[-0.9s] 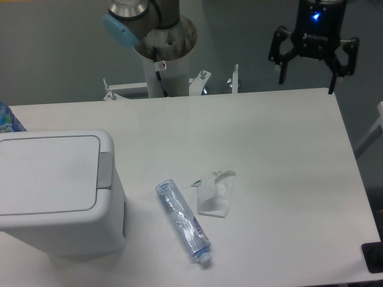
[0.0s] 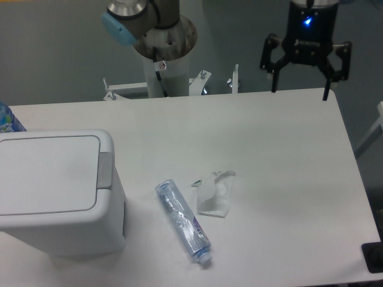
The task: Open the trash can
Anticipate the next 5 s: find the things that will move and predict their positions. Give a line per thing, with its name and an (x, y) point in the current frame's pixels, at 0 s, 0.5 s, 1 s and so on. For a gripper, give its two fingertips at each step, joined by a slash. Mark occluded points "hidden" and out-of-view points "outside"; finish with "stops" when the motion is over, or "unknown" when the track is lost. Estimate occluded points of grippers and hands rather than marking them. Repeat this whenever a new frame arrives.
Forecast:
white trash can lid: (48, 174) (48, 174) (48, 174) (48, 174) (48, 174) (48, 174) (48, 174) (48, 174) (25, 171) (5, 169) (5, 169)
gripper: (323, 97)/(276, 89) (296, 116)/(247, 111) (241, 143)/(194, 139) (189, 161)/(142, 153) (158, 174)/(112, 164) (149, 180)/(103, 170) (151, 184)/(106, 174) (155, 186)/(111, 177) (155, 186)/(110, 177) (155, 186)/(110, 177) (190, 185)/(140, 178)

